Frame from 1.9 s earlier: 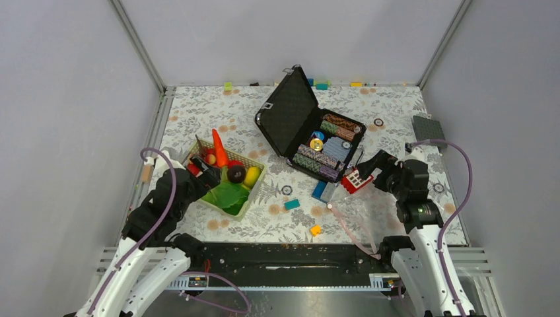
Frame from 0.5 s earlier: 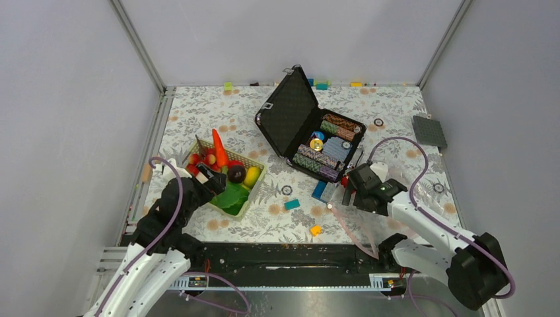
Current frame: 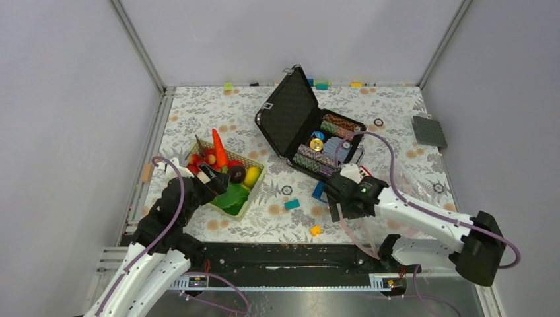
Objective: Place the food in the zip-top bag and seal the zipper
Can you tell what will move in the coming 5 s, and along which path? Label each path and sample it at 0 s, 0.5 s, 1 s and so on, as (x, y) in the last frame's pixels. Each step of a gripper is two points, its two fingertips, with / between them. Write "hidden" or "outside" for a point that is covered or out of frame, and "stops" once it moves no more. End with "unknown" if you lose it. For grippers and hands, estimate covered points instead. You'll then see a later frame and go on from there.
clear zip-top bag: (385, 208) (385, 208) (382, 206) (353, 186) (336, 174) (331, 175) (330, 175) (330, 175) (329, 177) (330, 182) (335, 195)
dark purple round fruit: (236, 173) (236, 173) (236, 173) (236, 173) (236, 173) (236, 173) (237, 172) (239, 167) (280, 177) (297, 181) (295, 188)
robot's left gripper: (207, 186)/(228, 175) (210, 185)/(231, 174) (210, 184)/(231, 174) (223, 176)/(244, 169) (219, 178)/(242, 167) (225, 178)/(247, 168) (229, 178)/(245, 172) (227, 169)/(243, 162) (281, 175)/(289, 180) (297, 179)/(305, 184) (288, 187)/(300, 191)
robot's right gripper: (340, 215)/(366, 209) (348, 226)/(372, 214) (366, 215)/(366, 215) (347, 188)/(347, 188) (320, 173)/(320, 173) (315, 175)/(315, 175) (313, 177)/(313, 177) (315, 176)/(315, 176) (312, 175)/(312, 175) (312, 177)/(312, 177) (320, 189)/(320, 189)

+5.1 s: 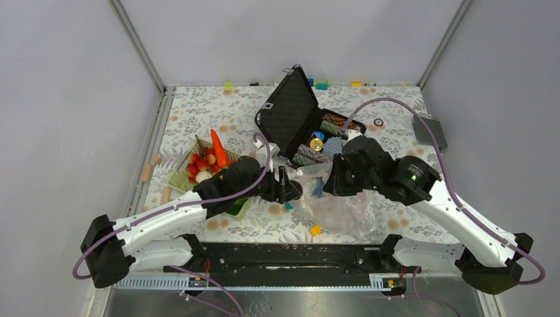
clear zip-top bag: (336, 199) (333, 195) (332, 193) (330, 191) (331, 192) (332, 193) (334, 194) (333, 194) (332, 193) (329, 192) (325, 192)
dark purple round fruit: (293, 190) (303, 190) (333, 205) (345, 203) (346, 203) (347, 204) (350, 205) (350, 205) (349, 205) (343, 206) (336, 208)
orange toy carrot: (220, 153) (220, 153) (220, 153) (220, 153) (220, 153) (220, 153) (219, 153) (217, 152) (231, 159) (278, 178) (298, 185)
robot's left gripper: (286, 189)/(299, 193) (297, 189)/(309, 193) (297, 187)/(313, 196) (237, 178)/(261, 174) (199, 156)/(221, 142) (210, 142)/(223, 137) (213, 143)/(221, 140) (210, 140)/(215, 137) (212, 135)/(217, 133) (286, 165)/(290, 168) (294, 162)/(299, 165)
robot's right gripper: (325, 188)/(325, 188) (321, 187)/(321, 187) (319, 184)/(319, 184) (325, 182)/(325, 182) (324, 184)/(324, 184) (324, 185)/(324, 185) (324, 186)/(324, 186) (325, 186)/(325, 186) (325, 186)/(325, 186) (317, 187)/(317, 187) (310, 188)/(310, 188)

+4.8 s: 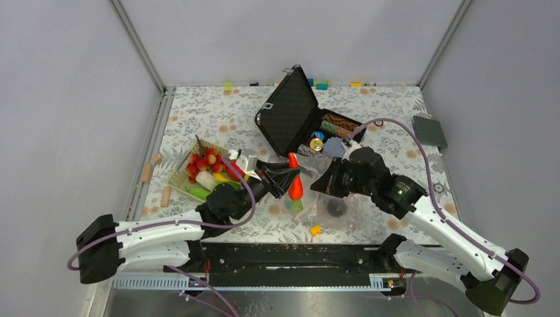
dark purple round fruit: (337, 207) (334, 210) (335, 212) (344, 212) (349, 213) (351, 213) (354, 213) (356, 214) (358, 214) stops
orange toy carrot: (295, 182) (302, 191) (308, 195) (314, 195) (317, 197) (319, 198) (321, 199) stops
robot's left gripper: (295, 164)/(300, 167) (297, 163)/(302, 166) (287, 161)/(307, 176) (237, 154)/(261, 147) (194, 150)/(217, 136) (193, 146)/(213, 139) (196, 146)/(210, 141) (195, 144)/(207, 140) (192, 146)/(204, 142) (193, 151)/(204, 148) (197, 150)/(204, 148)
robot's right gripper: (312, 186)/(312, 186) (310, 186)/(310, 186) (316, 180)/(316, 180) (325, 177)/(325, 177) (326, 179)/(326, 179) stops

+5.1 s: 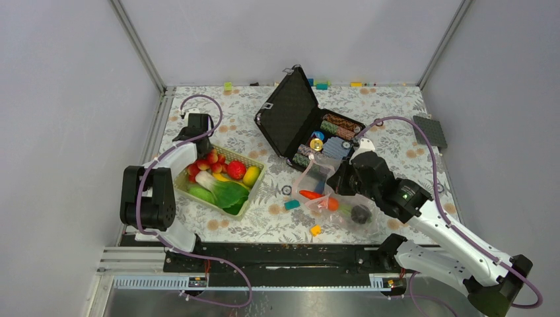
clear zip-top bag: (335, 194) (336, 194) (336, 194) (330, 194) (326, 196) (321, 194) (319, 192) (320, 193) (323, 197) (324, 200) (325, 202)
dark purple round fruit: (361, 214) (361, 214) (361, 214) (354, 214) (348, 216) (338, 215) (335, 217) (336, 221) (342, 221) (337, 228) (332, 235)
orange toy carrot: (325, 201) (326, 200) (326, 200) (321, 202) (318, 206) (312, 205) (311, 207) (312, 209) (315, 210) (316, 212) (318, 214)
bunch of red lychees: (205, 162) (206, 160) (207, 149) (256, 159) (289, 179) (299, 183) (307, 186) (307, 188) (305, 192) (318, 199) (331, 207)
robot's left gripper: (199, 150)/(202, 149) (198, 147)/(199, 146) (199, 137)/(200, 137) (260, 148)/(261, 149) (290, 162)/(290, 164) (300, 166)/(300, 167) (309, 169)/(310, 170) (307, 172)/(308, 173) (307, 178)/(308, 179) (313, 172)/(318, 176) (296, 169)/(311, 187)
robot's right gripper: (329, 181)/(329, 181) (329, 180)/(329, 180) (328, 181)/(328, 181) (324, 184)/(324, 184) (324, 189)/(324, 189) (325, 185)/(325, 185) (325, 185)/(325, 185) (324, 186)/(324, 186) (323, 185)/(323, 185) (318, 185)/(318, 185) (326, 180)/(326, 180)

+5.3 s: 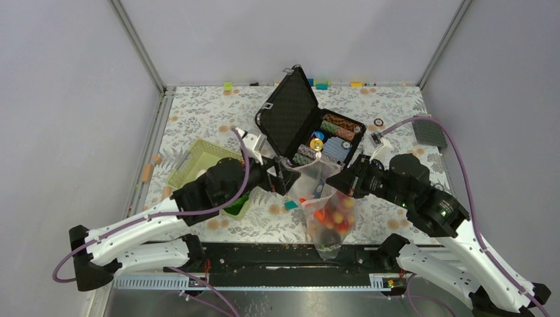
clear zip-top bag: (326, 204) (326, 200) (331, 197) (337, 196) (344, 195) (345, 195) (346, 195) (346, 195) (340, 200) stops
dark purple round fruit: (329, 239) (327, 233) (340, 226) (356, 220) (373, 214) (375, 213) (376, 213) (377, 213) (365, 220) (362, 224) (363, 225)
orange toy carrot: (318, 215) (318, 209) (327, 206) (337, 205) (347, 204) (349, 204) (350, 204) (352, 204) (340, 212) stops
bunch of red lychees: (339, 212) (338, 207) (345, 203) (354, 200) (363, 198) (364, 197) (365, 197) (367, 198) (351, 198) (344, 198) (344, 198)
green and white bok choy: (223, 192) (223, 192) (223, 192) (223, 192) (223, 192) (223, 191) (224, 191) (226, 188) (231, 186) (242, 186) (272, 179)
robot's left gripper: (277, 162)/(300, 173) (278, 170)/(301, 182) (232, 156)/(258, 152) (199, 173)/(222, 158) (198, 181)/(219, 165) (198, 181)/(215, 167) (204, 177)/(213, 169) (201, 161)/(210, 152) (219, 146)/(228, 140) (241, 145)/(250, 144) (267, 134)/(275, 135)
robot's right gripper: (327, 179)/(327, 179) (331, 173)/(331, 173) (375, 163)/(375, 163) (349, 171)/(349, 171) (330, 177)/(330, 177) (333, 177)/(333, 177) (336, 176)/(336, 176) (339, 178)/(339, 178) (341, 178)/(341, 178) (363, 180)/(363, 180) (351, 178)/(351, 178)

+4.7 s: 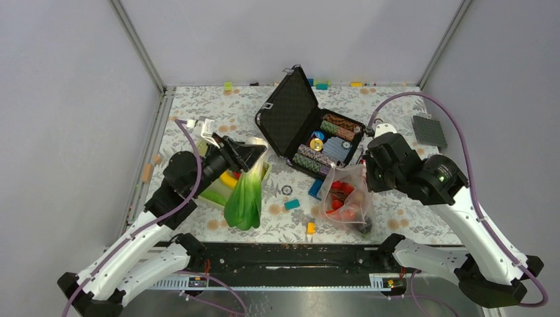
clear zip-top bag: (346, 200) (343, 199) (332, 200) (322, 200) (325, 200) (322, 197) (325, 199) (326, 200) (326, 192) (342, 176) (351, 174)
dark purple round fruit: (363, 225) (362, 224) (345, 229) (331, 234) (340, 231) (325, 229) (334, 232) (336, 232) (323, 227) (332, 208) (346, 208)
orange toy carrot: (345, 213) (338, 214) (328, 216) (320, 218) (329, 216) (318, 214) (325, 215) (326, 216) (314, 207) (323, 189) (338, 189)
bunch of red lychees: (344, 198) (344, 198) (336, 202) (329, 208) (335, 204) (328, 202) (337, 206) (338, 207) (329, 201) (343, 183) (355, 179)
green and white bok choy: (248, 186) (288, 174) (308, 168) (312, 173) (312, 180) (312, 167) (312, 169) (309, 173) (322, 163) (348, 150) (350, 164)
robot's left gripper: (256, 143)/(264, 145) (280, 126)/(290, 126) (300, 125)/(311, 128) (295, 127)/(308, 128) (304, 143)/(317, 148) (292, 154)/(313, 173) (276, 155)/(302, 162) (279, 182)/(296, 187) (296, 180)/(296, 181) (325, 155)/(326, 155) (337, 157)/(337, 158)
robot's right gripper: (368, 179)/(368, 179) (344, 174)/(344, 174) (336, 172)/(336, 172) (334, 177)/(334, 177) (330, 173)/(330, 173) (330, 168)/(330, 168) (330, 169)/(330, 169) (328, 173)/(328, 173) (336, 167)/(336, 167) (382, 153)/(382, 153) (377, 152)/(377, 152)

